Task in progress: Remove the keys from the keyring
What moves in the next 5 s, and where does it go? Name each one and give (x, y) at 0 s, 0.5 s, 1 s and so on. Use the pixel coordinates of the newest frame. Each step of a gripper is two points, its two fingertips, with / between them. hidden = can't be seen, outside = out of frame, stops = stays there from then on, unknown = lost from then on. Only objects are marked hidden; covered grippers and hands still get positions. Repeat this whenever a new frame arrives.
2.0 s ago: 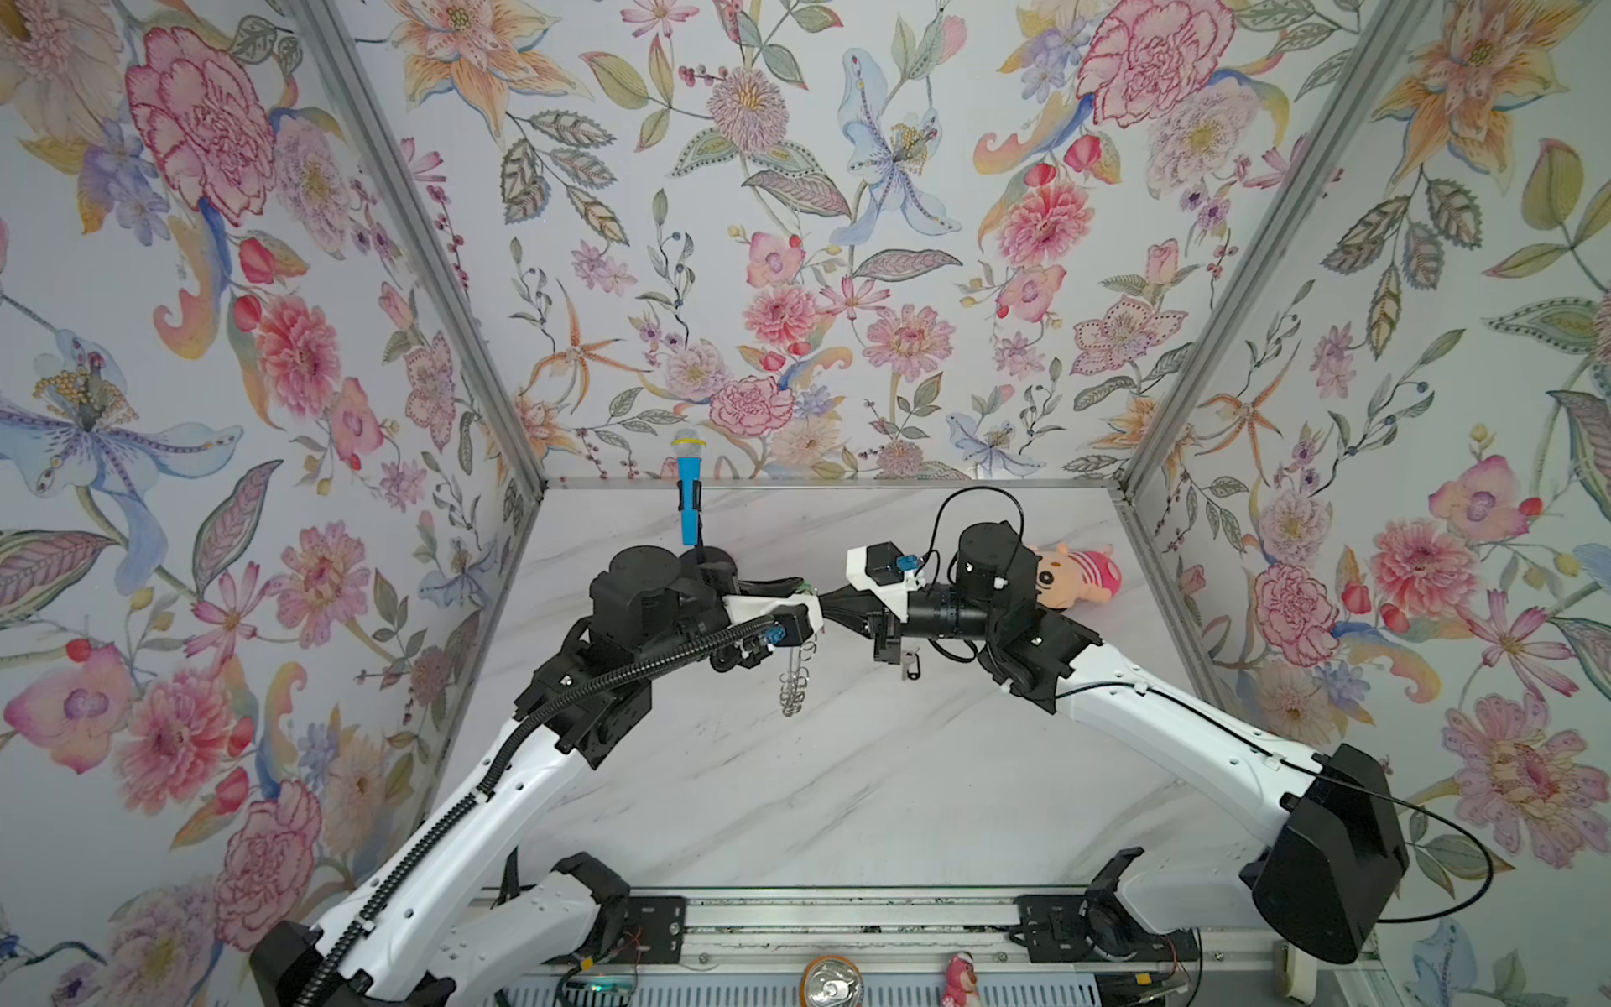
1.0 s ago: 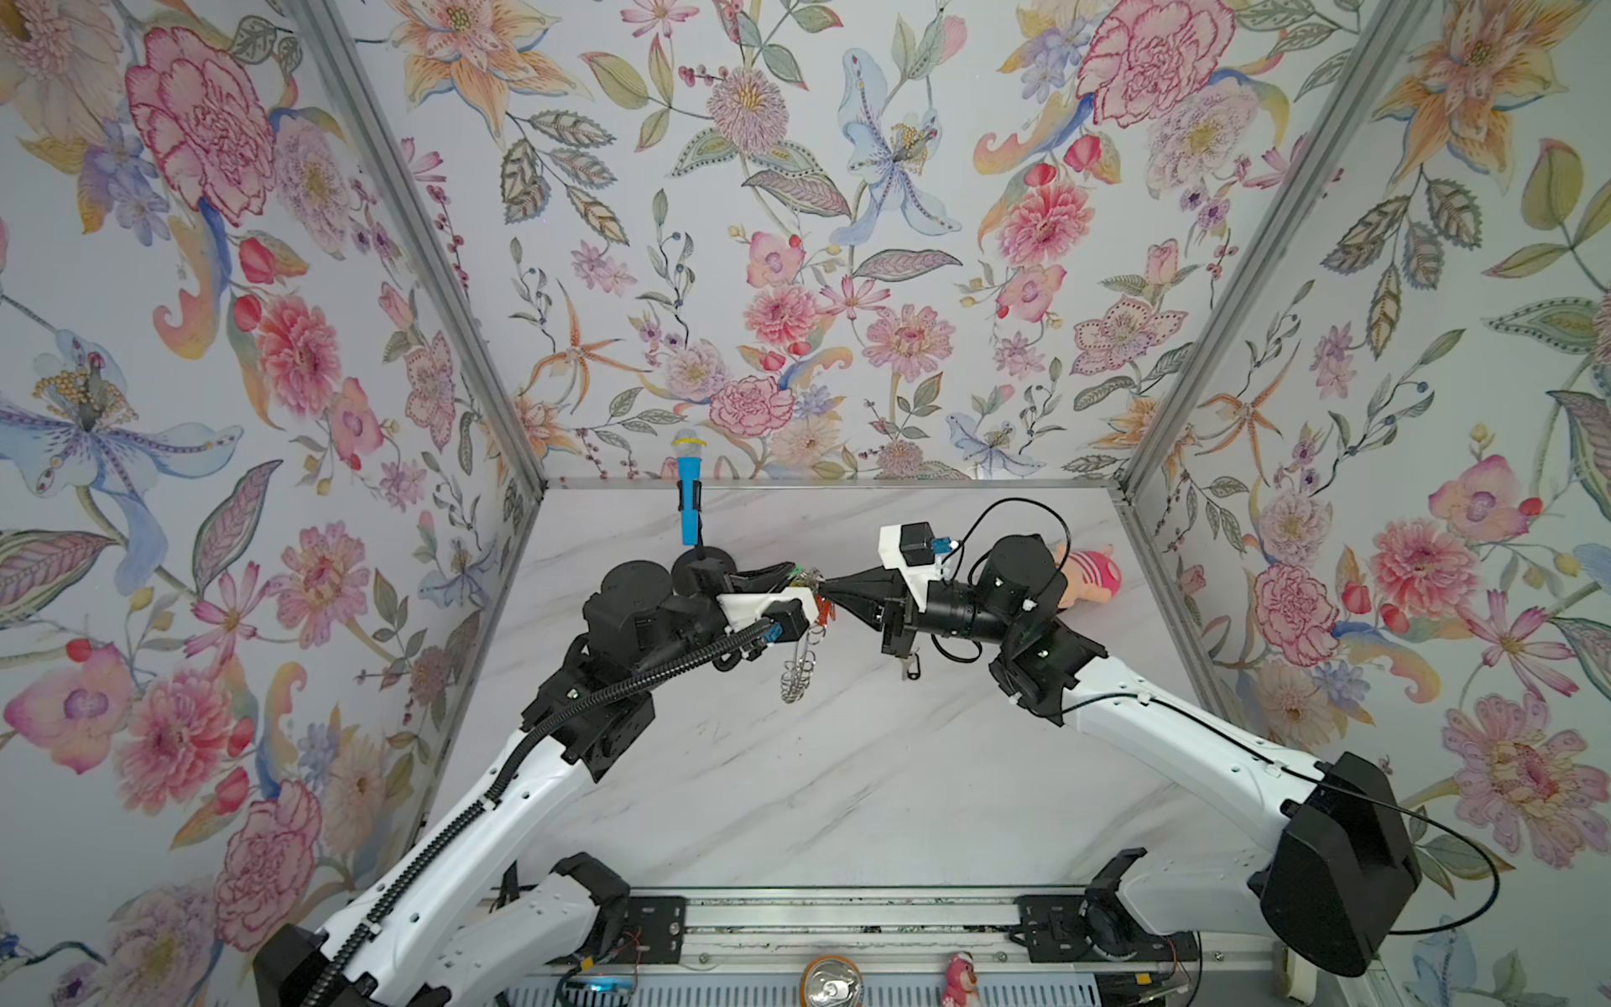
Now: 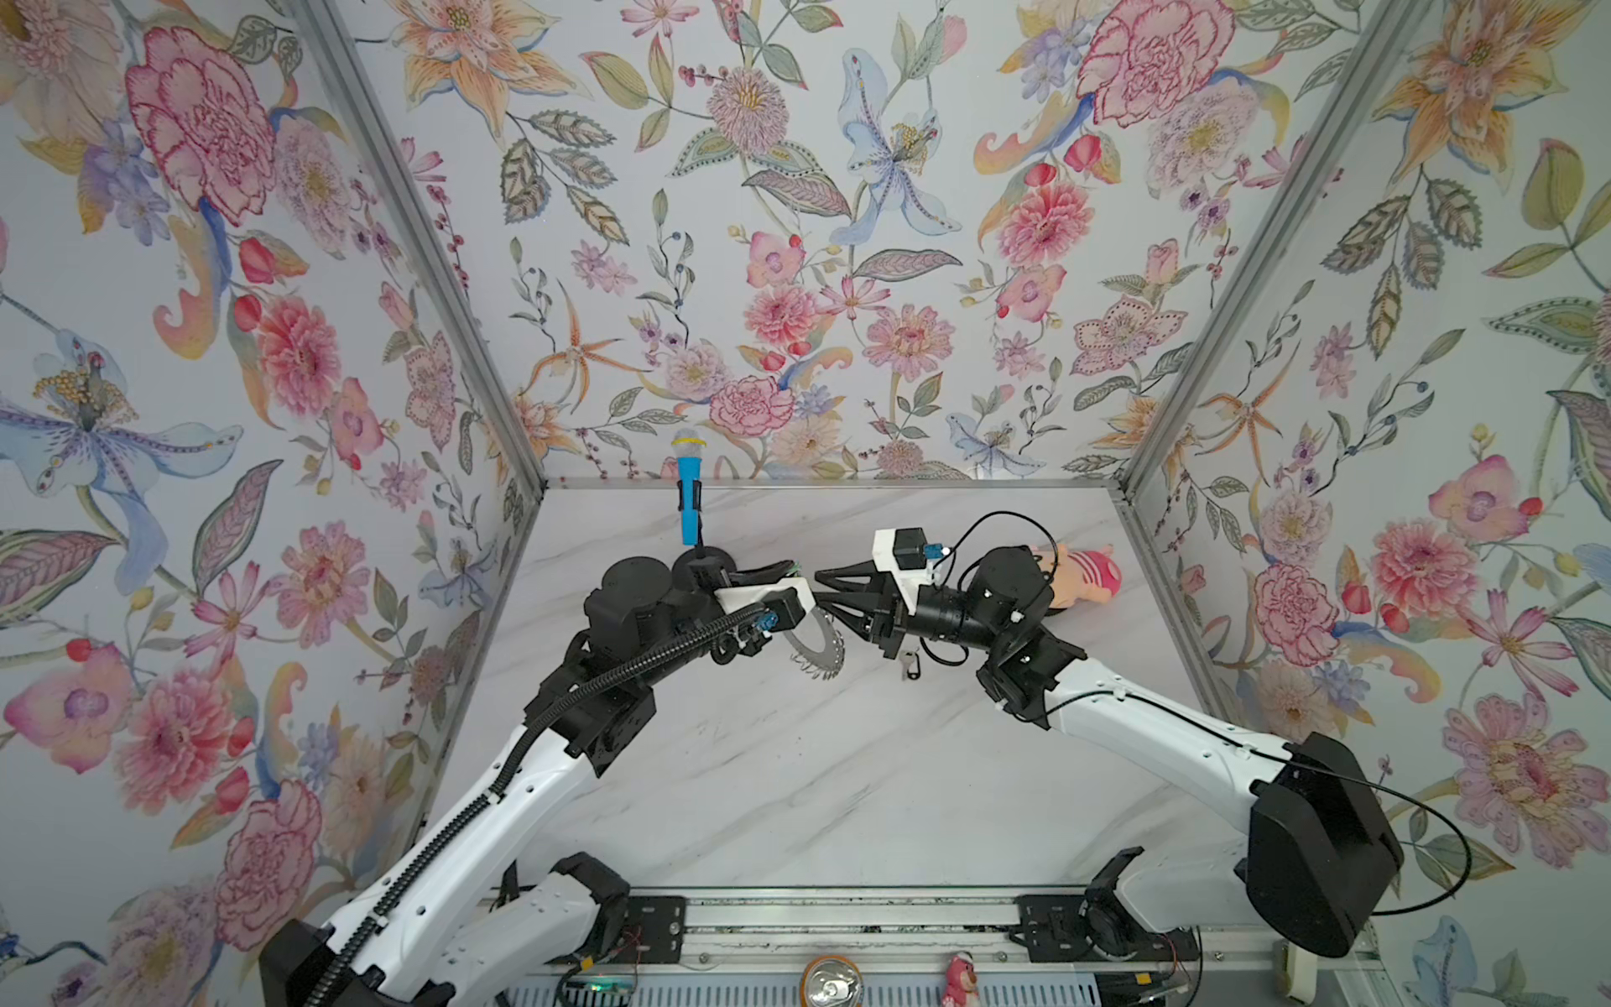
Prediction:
key with green tag: (783, 609) (770, 657) (766, 653) (773, 627) (799, 598) (809, 588) (810, 587) (807, 578) (801, 565) stops
robot's right gripper: (811, 595)/(816, 577) (804, 591)/(810, 566) (814, 603)/(821, 571) (851, 550)/(862, 520) (826, 592)/(828, 562) (815, 593)/(815, 579) (816, 593)/(816, 591) (817, 585)/(817, 585) (823, 564)/(824, 564) stops

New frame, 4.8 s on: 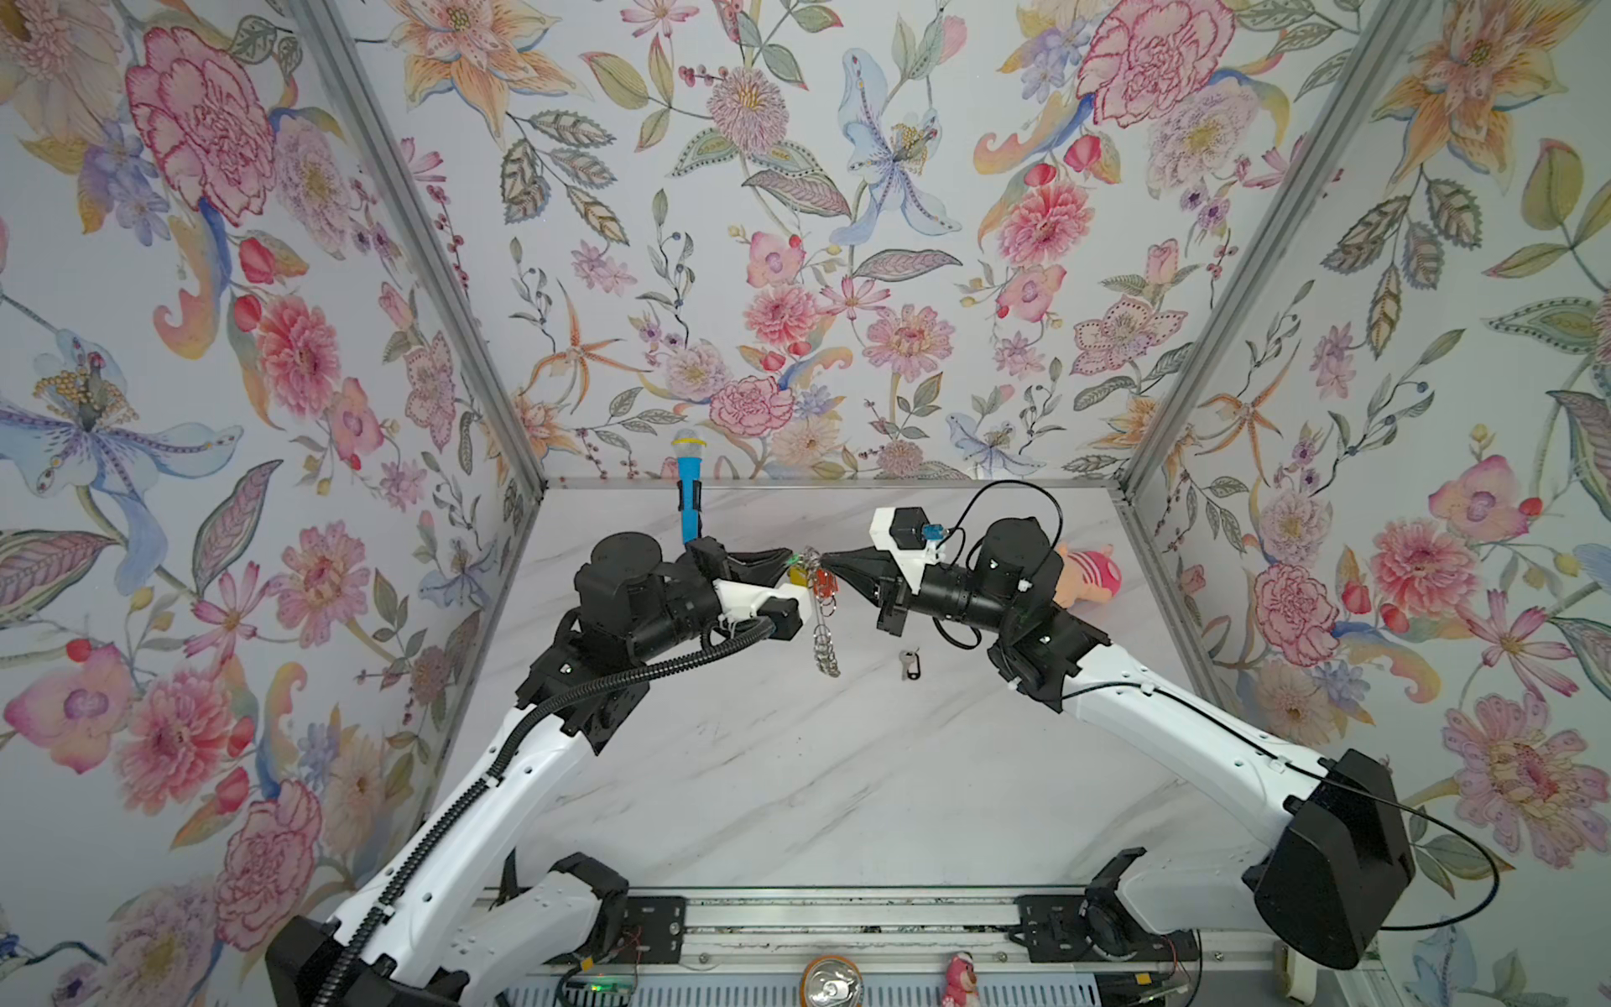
large metal keyring with colored keys: (821, 614) (816, 619) (812, 622) (816, 613) (831, 597) (876, 585) (915, 589) (937, 594) (943, 596) (941, 601) (910, 620)
key with green tag: (796, 564) (796, 562) (798, 561) (799, 565) (792, 574) (780, 623) (818, 647) (865, 654) (883, 662) stops
robot's left gripper: (789, 553)/(789, 556) (791, 551)/(792, 553) (798, 549)/(798, 552) (796, 556)/(797, 559) (792, 561)/(793, 564) (787, 598)/(789, 600) (833, 627)/(834, 628) (883, 644)/(885, 646) (900, 650)/(901, 651) (895, 649)/(908, 658) (860, 619)/(887, 639)
robot's right gripper: (823, 559)/(824, 558) (812, 564)/(813, 563) (818, 563)/(818, 563) (837, 557)/(838, 556) (848, 542)/(848, 541) (901, 532)/(901, 532) (938, 543)/(938, 543) (971, 544)/(971, 544) (971, 552)/(972, 552) (971, 553)/(971, 553) (934, 573)/(934, 572)

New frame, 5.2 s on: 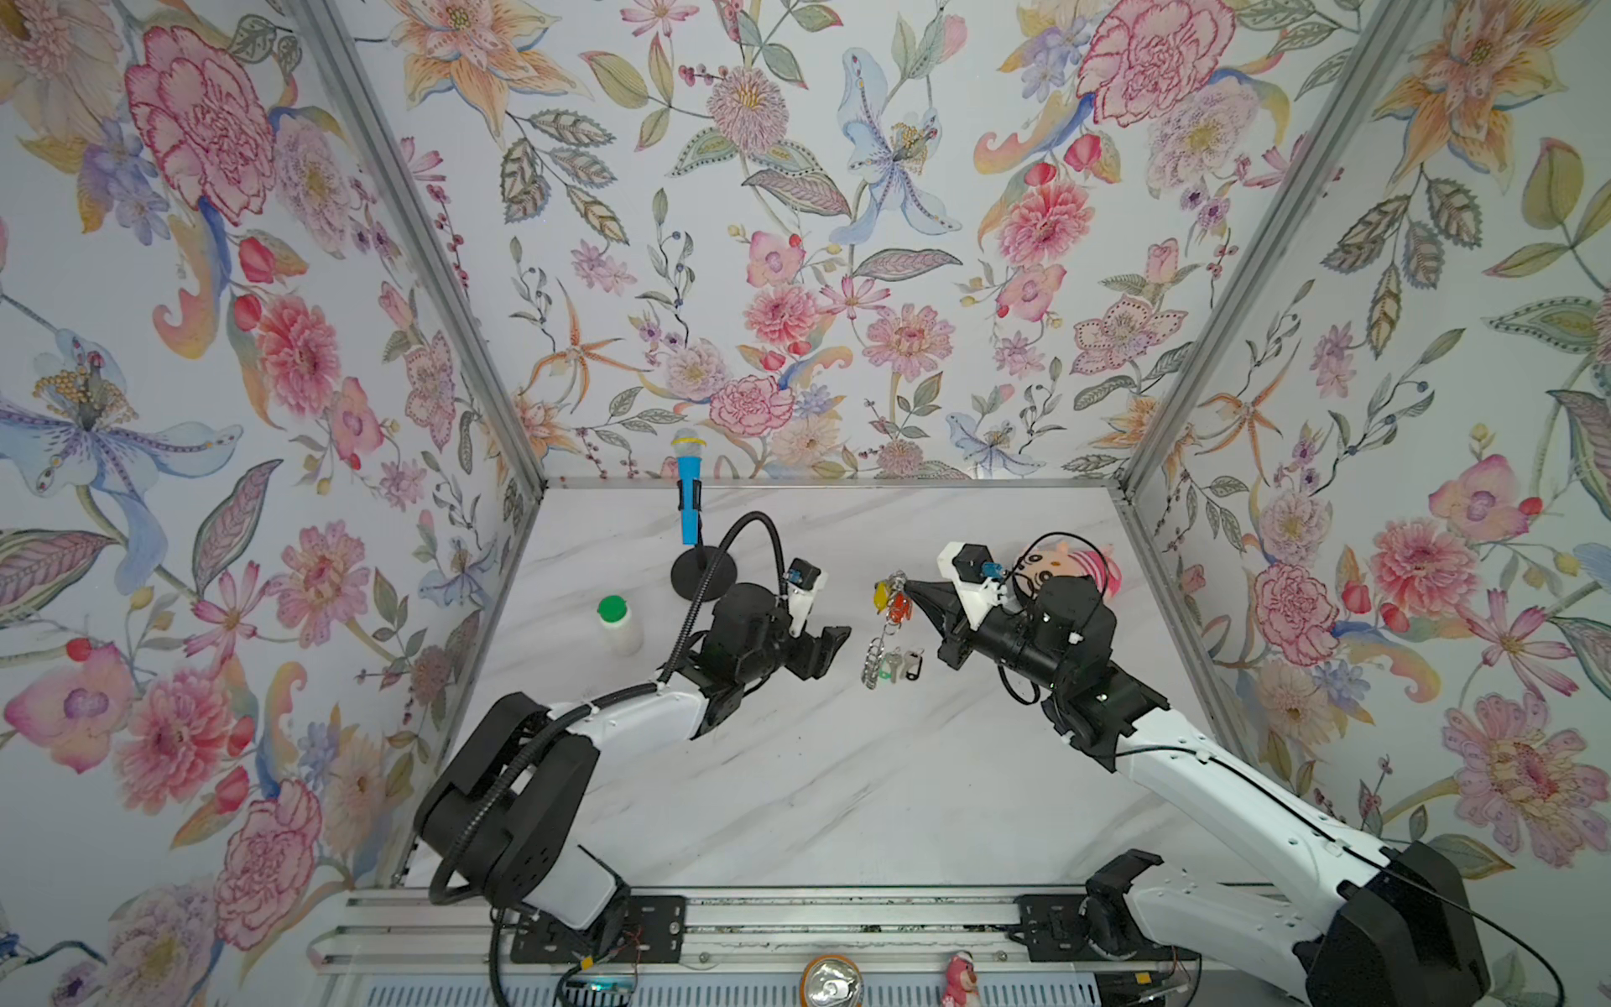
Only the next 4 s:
large metal keyring with colored keys: (883, 632) (846, 668) (832, 681) (822, 687) (805, 685) stops
robot's left gripper: (813, 608)/(848, 631) (729, 591)/(777, 613) (715, 592)/(764, 614) (692, 589)/(744, 608) (682, 606)/(735, 624) (679, 611)/(732, 629) (665, 611)/(720, 627) (615, 628)/(677, 636) (608, 613)/(671, 625)
robot's right gripper: (907, 586)/(907, 586) (858, 629)/(859, 628) (840, 648)/(840, 647) (805, 643)/(805, 643) (784, 638)/(784, 638) (783, 640)/(786, 637) (820, 635)/(840, 610) (962, 644)/(1018, 620) (1007, 644)/(1068, 633)

